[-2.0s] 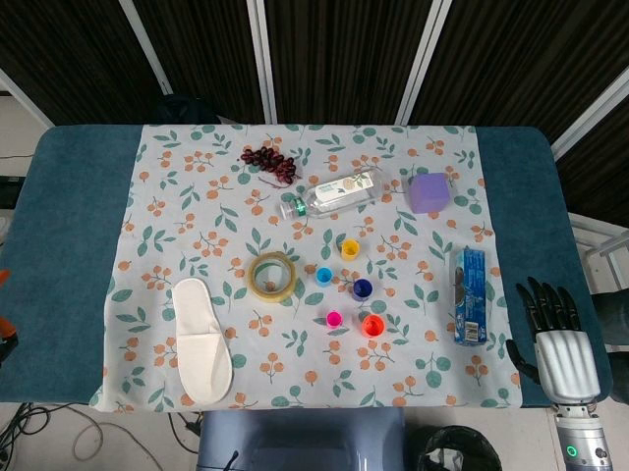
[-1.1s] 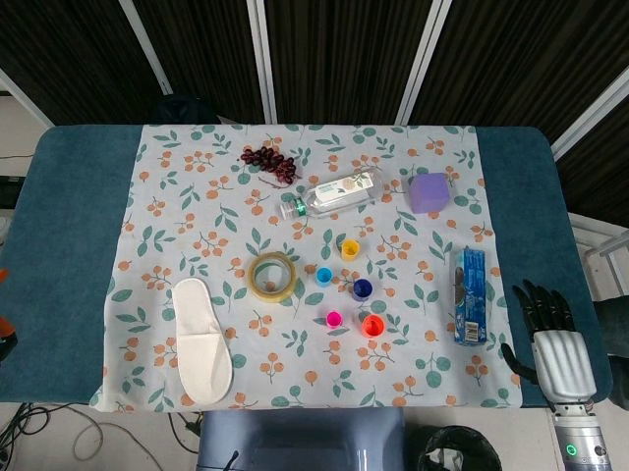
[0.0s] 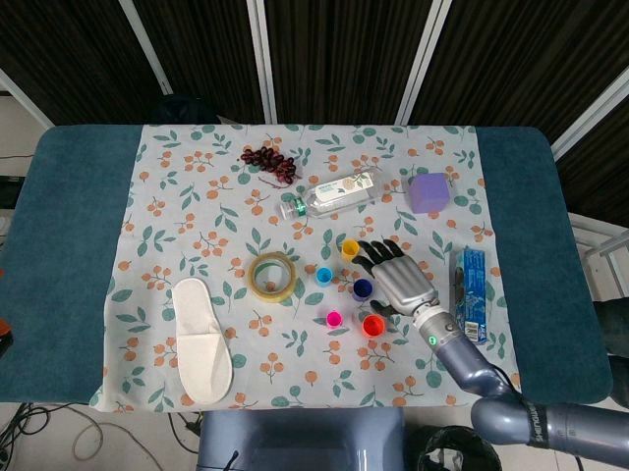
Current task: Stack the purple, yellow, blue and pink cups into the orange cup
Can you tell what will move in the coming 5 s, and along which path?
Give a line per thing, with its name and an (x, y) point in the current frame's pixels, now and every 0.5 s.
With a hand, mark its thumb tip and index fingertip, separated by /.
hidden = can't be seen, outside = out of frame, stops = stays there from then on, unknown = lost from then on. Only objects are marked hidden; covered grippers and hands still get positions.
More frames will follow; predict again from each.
purple cup: (362, 289) (362, 289) (362, 289) (361, 289) (364, 287) (381, 306) (372, 331) (377, 321) (381, 325) (372, 326) (372, 326)
right robot hand: (371, 302)/(352, 261) (363, 297)/(348, 264) (366, 299)/(355, 273) (364, 300)/(355, 278) (366, 297)/(359, 276) (385, 317)/(375, 295) (377, 341)/(367, 321) (382, 333)/(372, 311) (386, 336)/(376, 314) (384, 311)/(366, 257) (374, 259)/(362, 218)

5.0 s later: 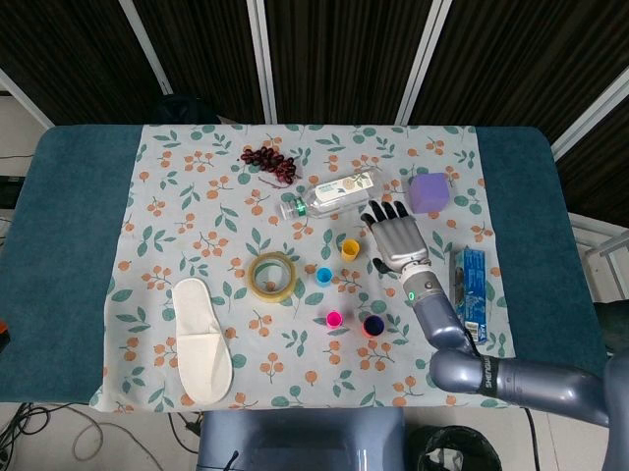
yellow cup: (350, 250) (350, 250) (350, 250) (350, 250) (350, 250) (354, 259) (369, 282) (392, 318) (382, 321) (380, 323) (375, 324)
right robot hand: (374, 259)/(362, 218) (365, 263)/(354, 226) (357, 263)/(348, 232) (355, 261)/(347, 235) (351, 260)/(347, 240) (355, 268)/(351, 249) (371, 292)/(365, 272) (396, 330)/(388, 308) (386, 333)/(378, 311) (384, 334)/(376, 313) (383, 340)/(372, 311)

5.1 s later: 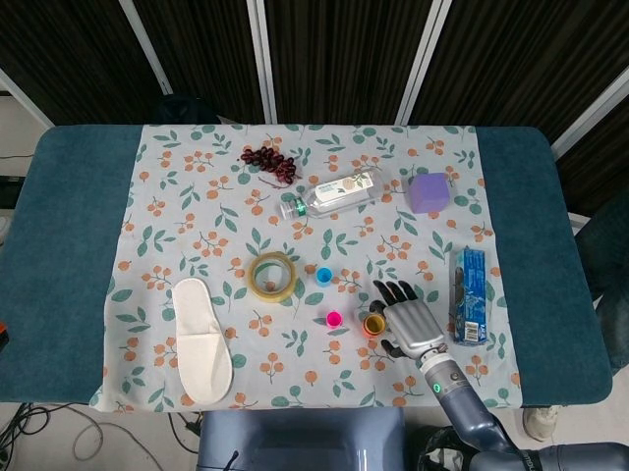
light blue cup: (323, 277) (323, 277) (323, 277) (323, 277) (323, 277) (323, 277) (327, 275) (359, 291) (378, 311) (378, 324) (374, 326)
right robot hand: (383, 341)/(371, 311) (364, 311)/(349, 271) (336, 288)/(324, 257) (332, 288)/(323, 261) (328, 287)/(322, 266) (325, 286)/(320, 267) (329, 284)/(324, 266) (362, 302)/(355, 282) (382, 322)/(374, 301) (382, 335)/(374, 314) (382, 338)/(368, 303)

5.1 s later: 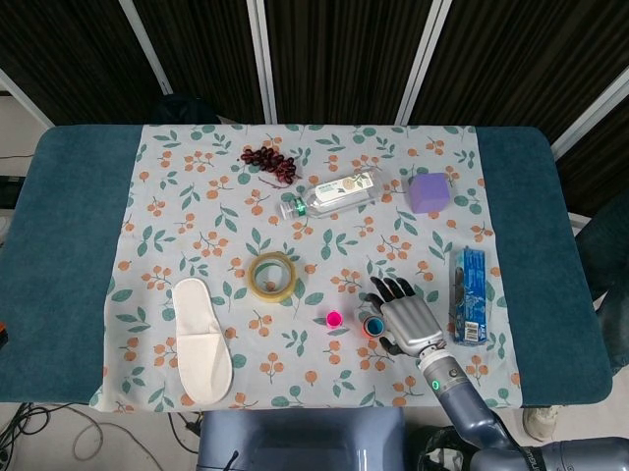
pink cup: (334, 320) (334, 320) (334, 320) (333, 319) (334, 318) (333, 317) (350, 324) (364, 325) (377, 325) stops
right robot hand: (382, 339)/(367, 299) (350, 339)/(336, 308) (337, 333)/(326, 307) (335, 328)/(328, 304) (336, 327)/(331, 309) (335, 326)/(330, 308) (353, 333)/(347, 314) (369, 334)/(362, 316) (383, 334)/(376, 315) (385, 335)/(370, 289) (428, 316)/(418, 257)

